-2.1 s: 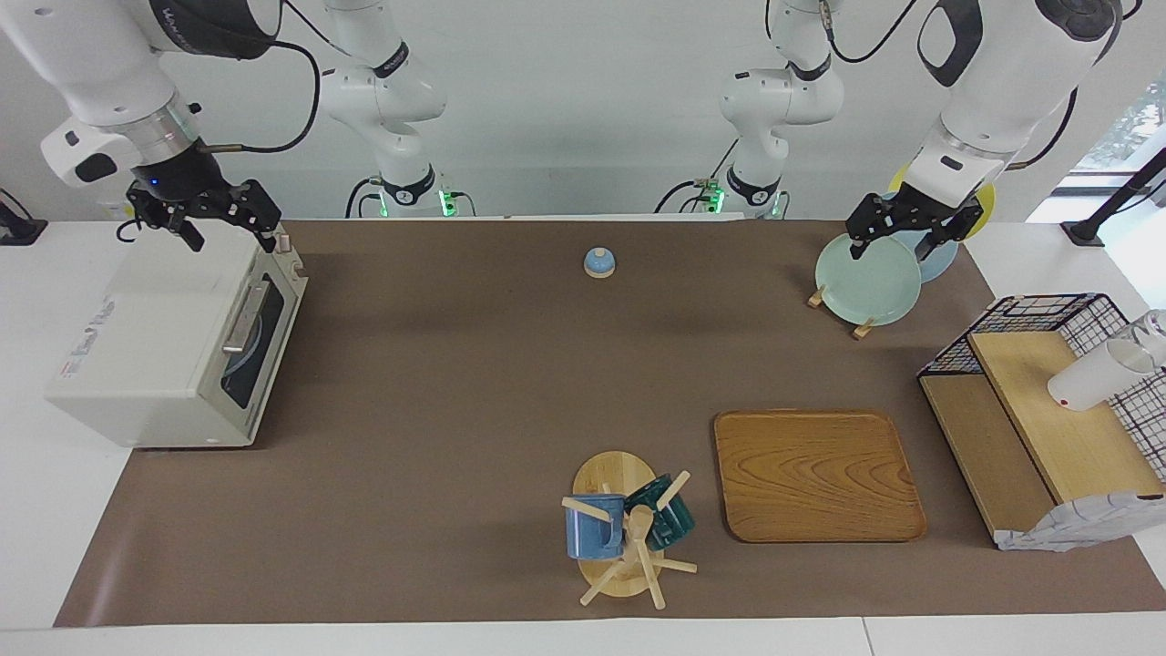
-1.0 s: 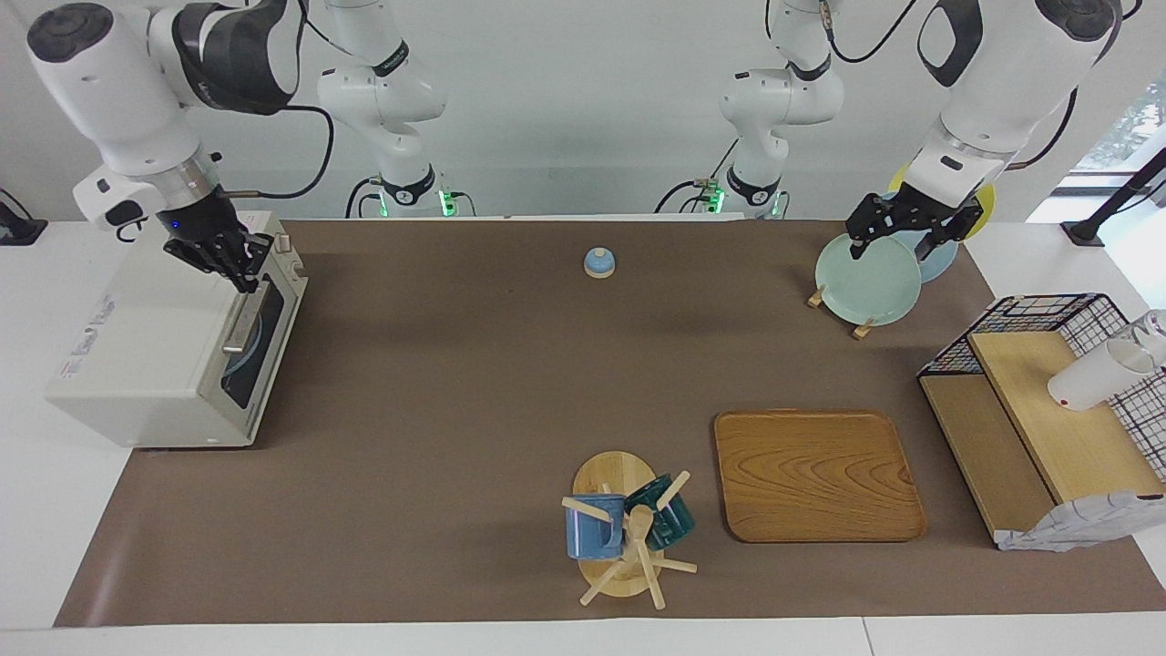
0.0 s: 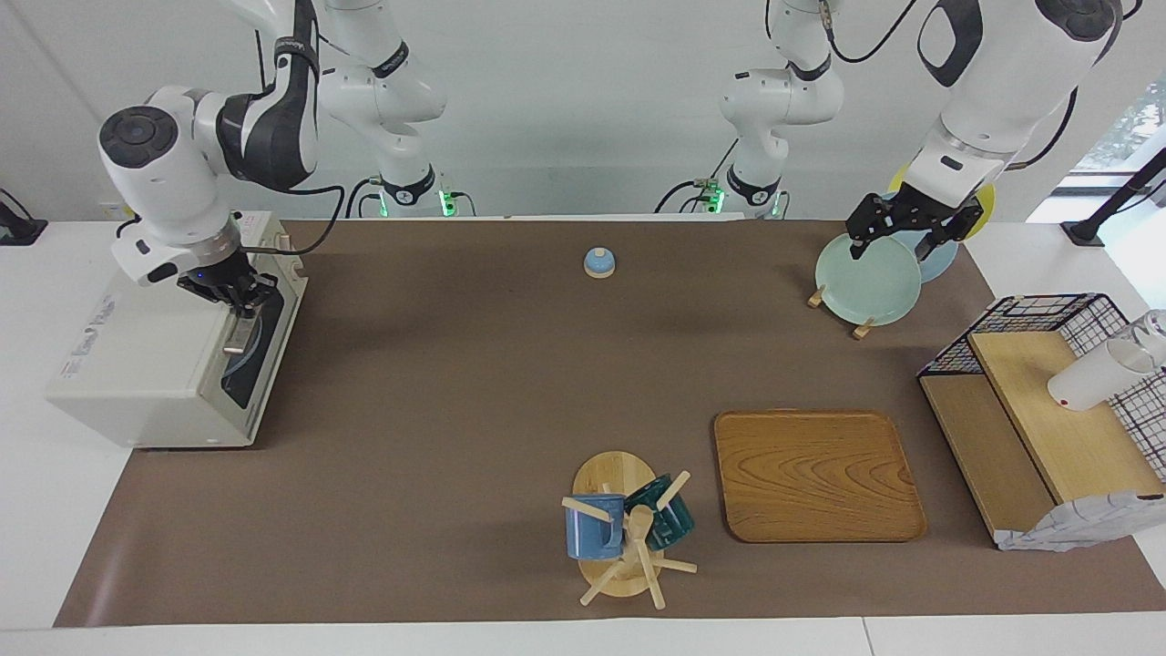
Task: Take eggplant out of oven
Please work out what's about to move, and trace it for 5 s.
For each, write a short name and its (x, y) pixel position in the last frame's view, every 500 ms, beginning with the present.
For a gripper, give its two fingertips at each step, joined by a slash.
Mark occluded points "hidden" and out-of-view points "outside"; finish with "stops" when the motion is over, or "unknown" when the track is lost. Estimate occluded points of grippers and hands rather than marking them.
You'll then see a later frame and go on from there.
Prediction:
toaster oven door: (262, 339) (273, 342) (304, 358) (318, 367) stops
light blue plate: (233, 346) (233, 346) (242, 348) (248, 348) (254, 348) (258, 349) (257, 350) (255, 350) (307, 349) (433, 343) (578, 341)
dark purple eggplant: hidden hidden (233, 346) (241, 347) (244, 348) (244, 348) (244, 348) (244, 348) (296, 349) (414, 342) (556, 339)
robot's right gripper: (246, 313)/(246, 313) (284, 327)/(285, 327) (354, 377)/(355, 377) (365, 391)/(365, 391) (373, 372)/(378, 372) (284, 335)/(314, 341) (288, 349)/(313, 353) (304, 352)/(313, 354) (374, 340)/(376, 340) (542, 318)/(543, 319) (629, 345)/(630, 346)

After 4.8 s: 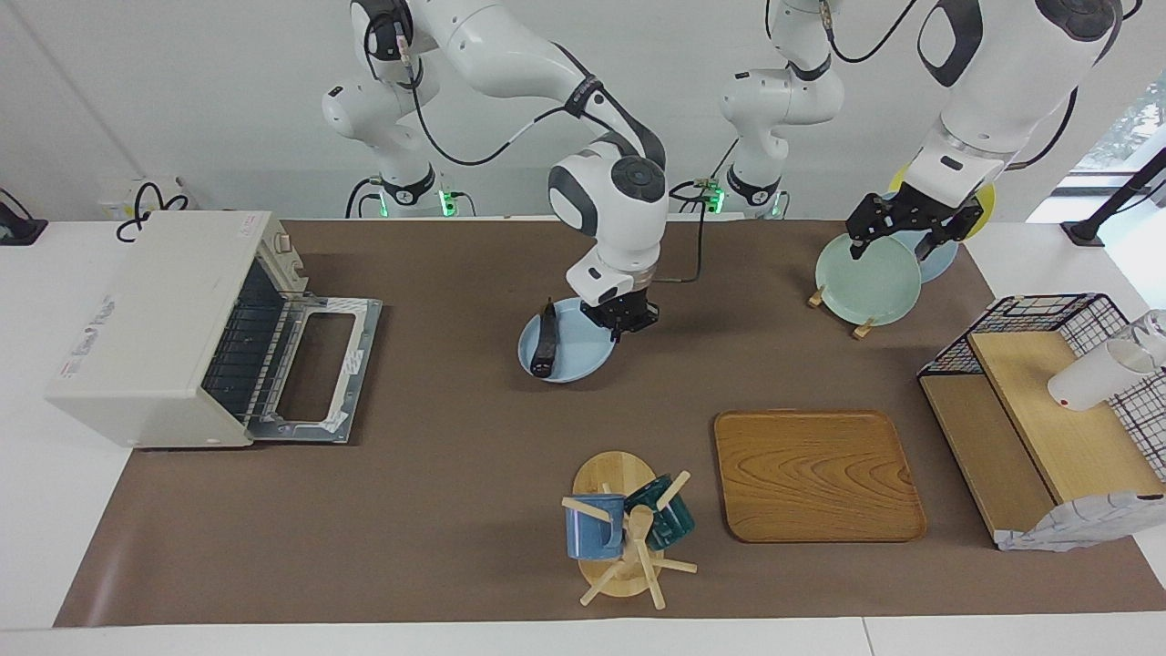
toaster oven door: (319, 368) (319, 368) (319, 368) (319, 368) (319, 368) (316, 364) (294, 350) (271, 341) stops
light blue plate: (567, 341) (600, 341) stops
dark purple eggplant: (545, 339) (580, 339) (612, 344) (589, 342) (581, 341) (581, 341) (581, 341) (581, 341) (585, 345) (623, 354) (759, 379)
robot's left gripper: (859, 255)/(921, 254) (859, 255)/(921, 254) (859, 255)/(920, 254) (851, 255)/(912, 255) (747, 260)/(807, 266) (629, 294)/(682, 306) (573, 340)/(620, 352) (566, 351)/(612, 362) (576, 359)/(603, 365) (619, 366)/(638, 369) (749, 391)/(769, 392)
robot's right gripper: (614, 340)/(615, 340) (641, 341)/(650, 342) (545, 356)/(558, 359) (414, 367)/(415, 367) (375, 366)/(376, 366) (366, 361)/(367, 361) (313, 324)/(313, 324) (266, 310)/(266, 309) (235, 275)/(267, 274) (208, 246)/(278, 243) (216, 237)/(283, 235)

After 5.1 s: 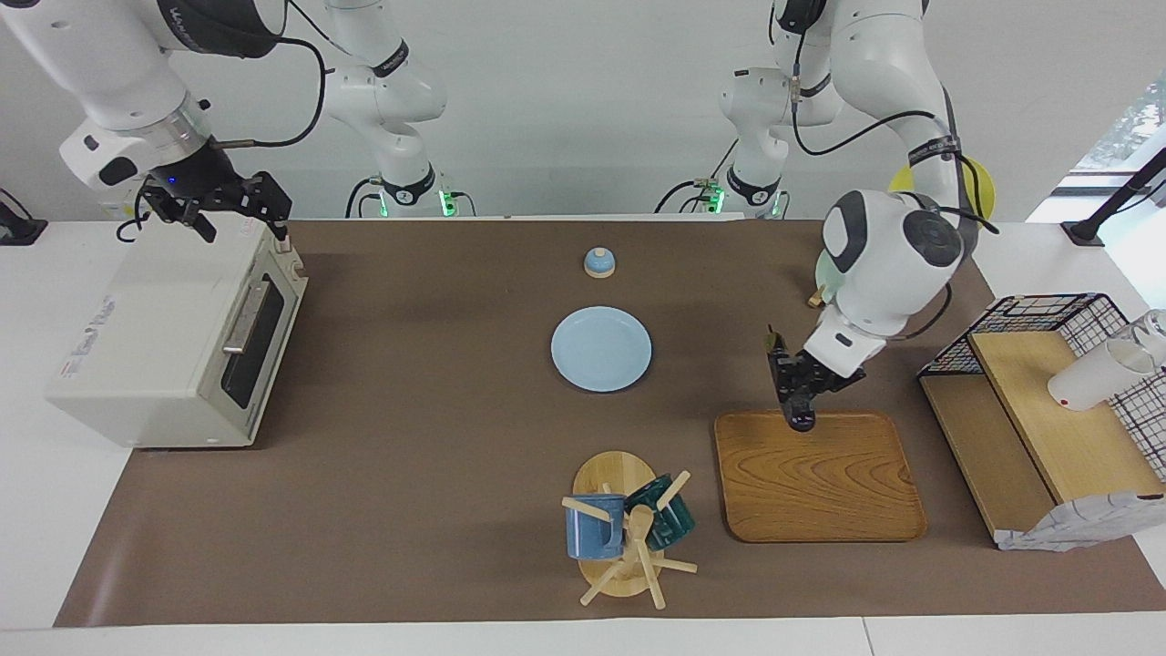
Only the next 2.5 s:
dark purple eggplant: (789, 384) (818, 438) stops
robot's left gripper: (783, 399)/(804, 400) (817, 450)/(836, 450) (813, 447)/(860, 450) (845, 396)/(900, 399) (901, 283)/(961, 283) (876, 240)/(933, 236)

